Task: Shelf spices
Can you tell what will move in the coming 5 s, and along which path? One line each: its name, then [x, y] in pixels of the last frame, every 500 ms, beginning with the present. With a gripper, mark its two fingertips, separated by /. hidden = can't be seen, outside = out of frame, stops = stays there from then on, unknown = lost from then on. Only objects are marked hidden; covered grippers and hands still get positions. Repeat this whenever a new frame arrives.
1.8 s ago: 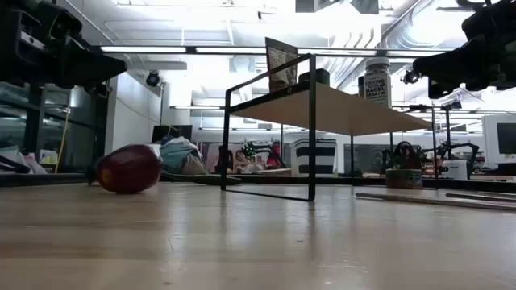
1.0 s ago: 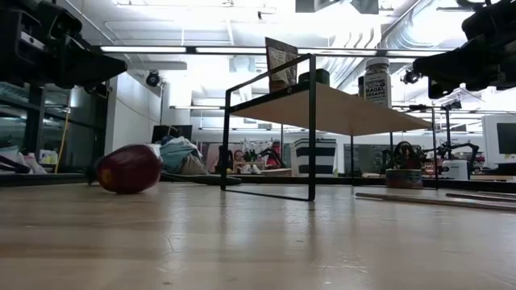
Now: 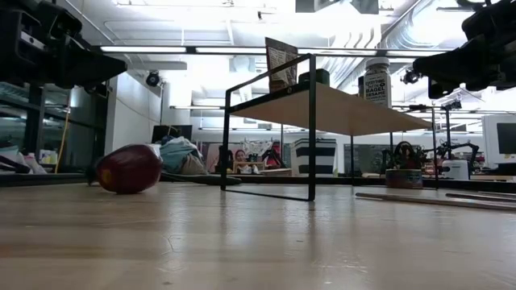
robot's left gripper: [126, 67]/[125, 67] [125, 67]/[125, 67] [126, 67]/[125, 67] [126, 67]/[125, 67] [126, 67]/[125, 67] outside outside outside [268, 31]/[268, 31] [223, 86]/[223, 86] [242, 99]/[242, 99]
robot's right gripper: [414, 65]/[414, 65] [414, 65]/[414, 65] [414, 65]/[414, 65] outside outside outside outside [422, 10]/[422, 10] [425, 7]/[425, 7] stops

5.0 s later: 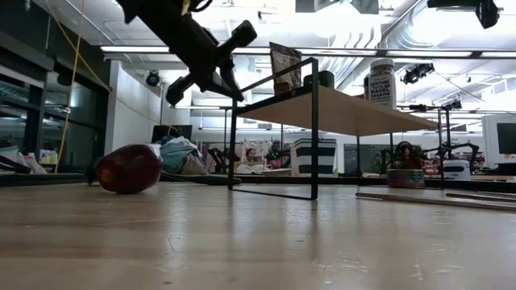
wooden shelf with black metal frame: [335, 122] [334, 123] [334, 124] [334, 125] [334, 125] [334, 126] [333, 125] [330, 124] [322, 123] [306, 121] [291, 120]
brown pouch: [286, 71] [281, 75] [275, 78] [274, 80] [274, 80] [275, 80] [272, 80] [267, 79] [256, 79] [238, 78] [220, 77]
green spice tin: [319, 87] [314, 90] [309, 92] [307, 93] [308, 93] [308, 93] [306, 93] [302, 92] [293, 91] [276, 88] [260, 85]
white-capped bagel seasoning bottle: [382, 87] [377, 88] [371, 88] [370, 89] [370, 89] [371, 89] [369, 88] [366, 87] [356, 84] [337, 78] [318, 72]
black-capped spice jar with green label: [373, 97] hidden hidden hidden hidden hidden hidden hidden [365, 93] [354, 88] [342, 82]
red spice tin: hidden hidden [360, 110] [360, 110] [360, 110] [361, 110] [361, 109] [361, 108] [359, 105] [354, 99] [349, 94]
robot's left gripper: [242, 99]/[242, 99] [233, 108]/[233, 108] [233, 112]/[233, 112] [232, 90]/[232, 90] [222, 44]/[222, 44] [221, 27]/[221, 27] [218, 33]/[218, 33] [175, 70]/[175, 70] [141, 72]/[141, 72] [131, 72]/[131, 72] [126, 76]/[126, 76]
robot's right gripper: [424, 5]/[424, 5] [425, 8]/[425, 8] [470, 79]/[470, 79] [435, 55]/[435, 55] [409, 77]/[409, 77] [445, 97]/[445, 97] [432, 116]/[432, 116] [434, 114]/[434, 114] [429, 107]/[429, 107] [425, 100]/[425, 100] [417, 88]/[417, 88]

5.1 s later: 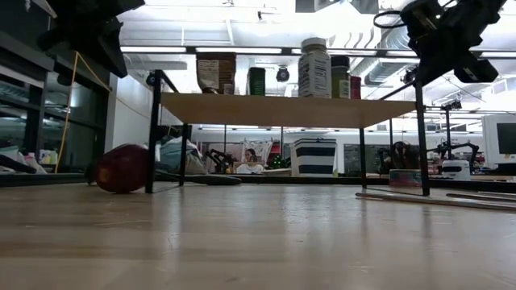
brown pouch: [216, 77] [212, 77] [211, 77] [211, 77] [211, 77] [207, 41] [98, 15] [45, 96] [43, 134] [44, 138] [44, 138]
robot's left gripper: [126, 75]/[126, 75] [145, 30]/[145, 30] [195, 11]/[202, 0] [210, 58]/[213, 49] [206, 81]/[206, 74] [206, 57]/[206, 57] outside [5, 126]/[3, 125] outside [33, 71]/[17, 44] [40, 66]/[29, 39]
robot's right gripper: [415, 87]/[415, 87] [409, 47]/[409, 47] [404, 19]/[405, 19] [396, 27]/[397, 29] [388, 34]/[390, 36] [383, 28]/[384, 31] [383, 25]/[384, 28] [383, 23]/[384, 26] [383, 20]/[384, 23] outside/[348, 4] [327, 29]/[323, 40]

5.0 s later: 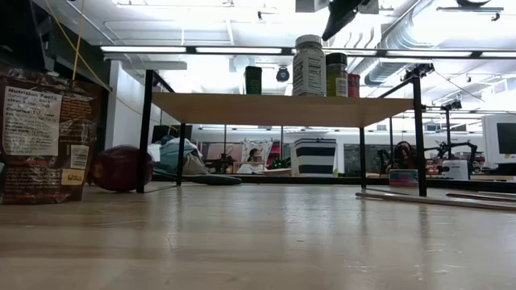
black-capped spice jar with green label: [336, 79] [336, 79] [336, 79] [360, 41] [383, 3] [399, 131] [428, 154] stops
robot's left gripper: [40, 66]/[29, 39] [89, 59]/[90, 38] [91, 58]/[90, 38] [96, 57]/[96, 38] [110, 56]/[118, 38] [111, 56]/[119, 38] [114, 58]/[123, 40] [118, 57]/[126, 40] [143, 58]/[156, 45] [144, 60]/[156, 47] [143, 62]/[154, 48]
robot's right gripper: [327, 29]/[323, 40] [332, 50]/[327, 60] [333, 65]/[329, 72] [347, 12]/[343, 24] outside [397, 95]/[382, 110] [434, 102]/[399, 125] [429, 22]/[402, 53] [333, 40]/[358, 50] [322, 79]/[352, 81] [325, 83]/[356, 85]

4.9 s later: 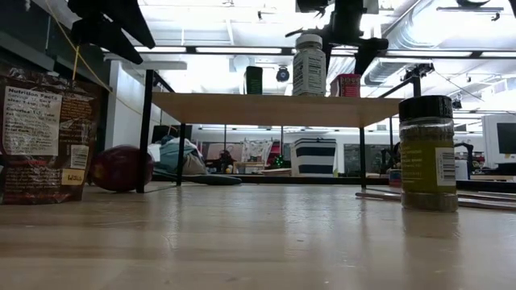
robot's left gripper: [143, 62]/[154, 48] [140, 63]/[151, 49] [139, 64]/[149, 49] [140, 64]/[151, 49] [142, 65]/[155, 50] [143, 65]/[157, 50] [154, 51]/[167, 33] [217, 24]/[228, 9] [244, 66]/[263, 53] [248, 83]/[266, 72] [250, 79]/[268, 68]
robot's right gripper: [323, 82]/[354, 85] [325, 91]/[351, 93] [336, 88]/[352, 88] outside outside outside outside outside outside outside outside

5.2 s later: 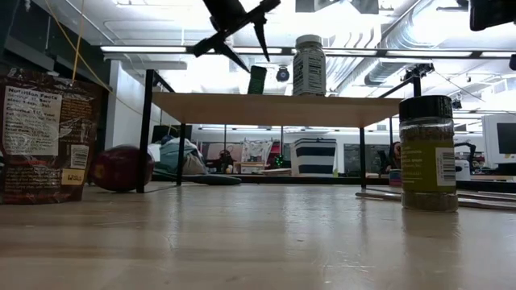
green spice tin: [256, 84] [255, 84] [253, 84] [250, 83] [246, 83] [242, 82] [241, 82] [240, 80] [238, 77] [237, 74] [117, 30]
robot's left gripper: [250, 71]/[268, 60] [262, 57]/[278, 44] [273, 56]/[283, 48] [272, 70]/[272, 70] [258, 71]/[258, 71] [243, 55]/[243, 55] [247, 9]/outside [240, 54]/[250, 42] [238, 85]/[250, 77] [235, 74]/[239, 72] [119, 16]/[109, 4]
robot's right gripper: outside outside/[513, 108] [492, 69]/[496, 107] [482, 66]/[491, 105] [482, 66]/[491, 105] [472, 66]/[483, 104] [471, 63]/[482, 102] [462, 61]/[478, 102] [451, 65]/[470, 103] [453, 64]/[470, 103] [456, 64]/[468, 102]

